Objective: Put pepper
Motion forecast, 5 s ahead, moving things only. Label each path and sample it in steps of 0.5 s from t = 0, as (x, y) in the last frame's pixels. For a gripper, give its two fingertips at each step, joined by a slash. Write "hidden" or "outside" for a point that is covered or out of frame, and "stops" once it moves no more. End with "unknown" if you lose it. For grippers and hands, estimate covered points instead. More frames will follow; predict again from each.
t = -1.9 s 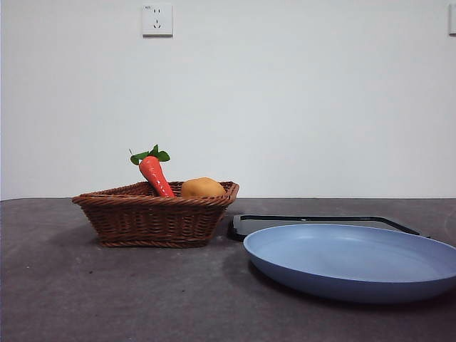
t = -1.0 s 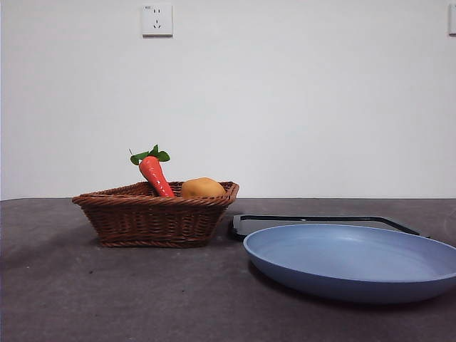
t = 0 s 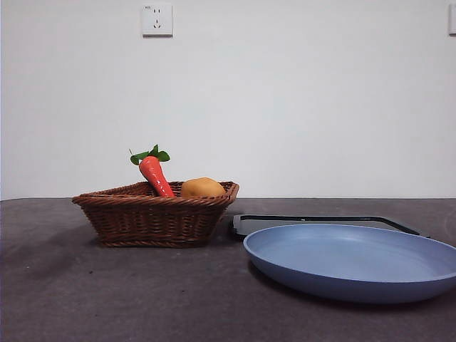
blue plate: (354, 262) (354, 262) (354, 262) (354, 255) (385, 138) (403, 107) (403, 108) (403, 108) (401, 110) (343, 172) (328, 172)
green pepper: hidden hidden hidden hidden hidden hidden hidden hidden (181, 154) (260, 105) (287, 143)
left gripper: outside outside outside outside (60, 88)/(101, 69) (135, 167)/(173, 166) (145, 209)/(176, 208) (152, 212)/(169, 211) (159, 164)/(179, 165) (230, 110)/(261, 113) (250, 147)/(280, 149)
right gripper: outside (432, 171)/(455, 175) (412, 241)/(447, 245) (423, 254)/(434, 257) outside outside outside outside outside (417, 171)/(426, 175) (408, 165)/(417, 170)

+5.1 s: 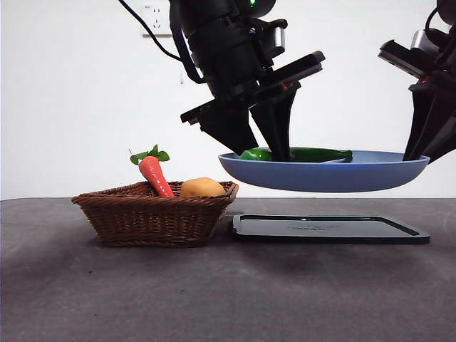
blue plate: (324, 170) (326, 170) (333, 169) (329, 201) (326, 216) stops
green pepper: (294, 156) (293, 157) (312, 159) (313, 195) (313, 209) stops
right gripper: (405, 163)/(415, 168) (408, 163)/(417, 168) (407, 164)/(415, 169) (392, 197)/(398, 201) (382, 214)/(395, 220) (396, 121)/(416, 131) outside outside outside outside outside

